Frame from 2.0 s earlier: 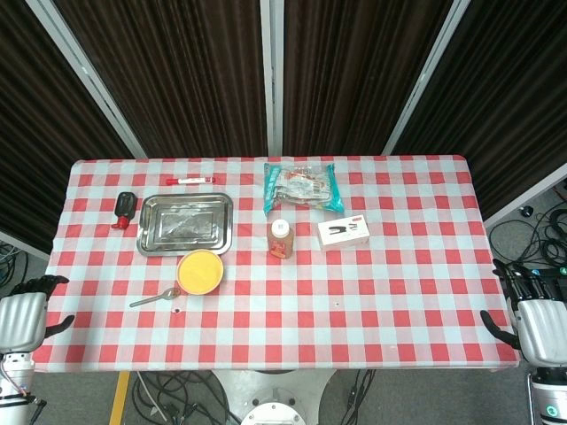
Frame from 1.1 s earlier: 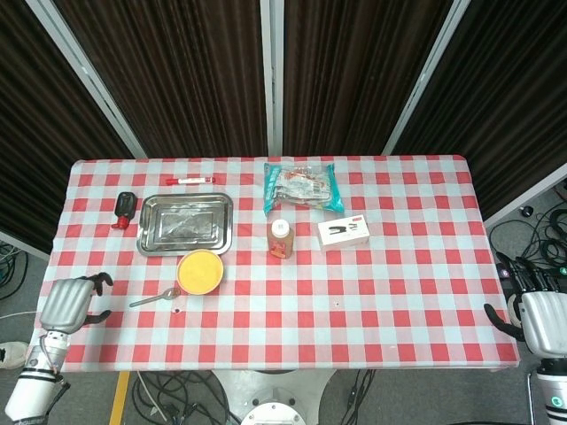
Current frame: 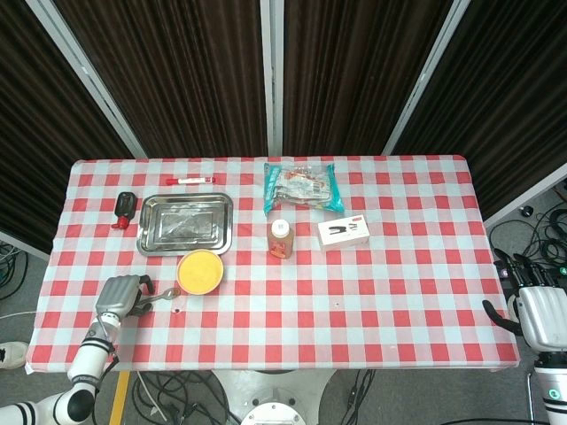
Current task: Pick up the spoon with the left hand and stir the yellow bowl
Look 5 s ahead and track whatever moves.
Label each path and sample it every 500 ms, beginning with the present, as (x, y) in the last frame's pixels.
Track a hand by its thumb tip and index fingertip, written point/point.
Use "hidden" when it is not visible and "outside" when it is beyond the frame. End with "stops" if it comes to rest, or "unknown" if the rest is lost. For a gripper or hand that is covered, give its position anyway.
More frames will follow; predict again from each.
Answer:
metal spoon: (157, 297) (157, 297) (158, 297) (154, 297) (147, 279) (180, 264) (189, 266) stops
left robot hand: (151, 305)/(152, 293) (151, 305)/(151, 296) (150, 304)/(151, 297) (147, 301)/(149, 296) (136, 281)/(138, 274) (170, 265)/(174, 259) (180, 267)/(183, 260) (183, 267)/(188, 257) (182, 269)/(184, 259) stops
right robot hand: (485, 301)/(495, 250) (485, 302)/(496, 251) (486, 303)/(497, 251) (487, 304)/(497, 252) (486, 305)/(497, 252) (492, 306)/(504, 254) stops

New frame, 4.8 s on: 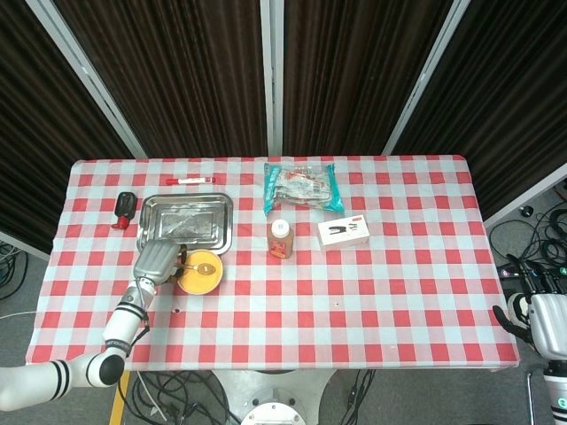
metal spoon: (192, 267) (191, 267) (183, 263) (175, 259) (179, 260) (182, 262) (185, 265) (182, 261) (182, 255) (184, 255) (187, 260)
left robot hand: (181, 269)/(183, 263) (181, 270)/(183, 263) (174, 265)/(177, 258) (168, 260)/(172, 253) (172, 260)/(176, 253) (177, 262)/(181, 255) (178, 263)/(182, 256) (174, 258)/(178, 252) (175, 253)/(179, 246) (178, 254)/(183, 247) (182, 261)/(187, 254)

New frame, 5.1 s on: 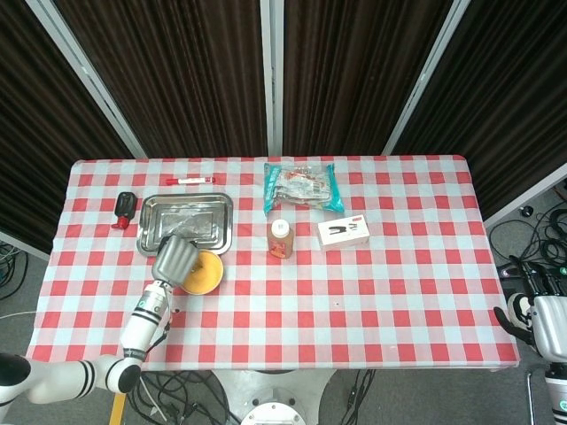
metal spoon: (188, 262) (185, 264) (184, 262) (182, 258) (186, 261) (186, 263) (185, 261) (187, 259) (181, 255) stops
left robot hand: (183, 264)/(188, 257) (179, 264)/(183, 257) (175, 261)/(180, 254) (176, 258)/(180, 251) (182, 261)/(187, 253) (182, 262)/(187, 254) (181, 259)/(186, 251) (184, 258)/(189, 250) (177, 253)/(182, 245) (176, 253)/(181, 245) (175, 249)/(181, 241)

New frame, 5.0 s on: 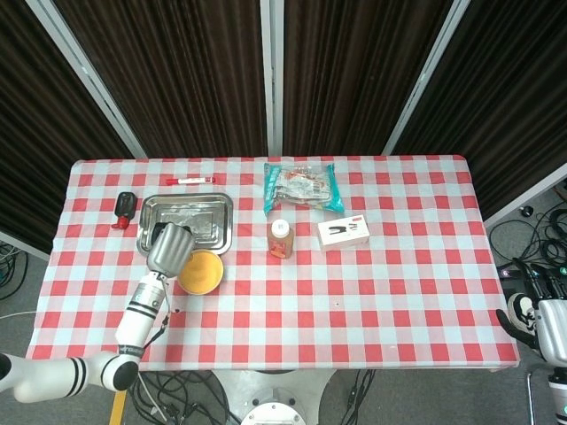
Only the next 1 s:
metal spoon: (180, 251) (177, 232) (176, 226)
left robot hand: (175, 249)/(181, 241) (169, 233)/(172, 224) (167, 228)/(170, 211)

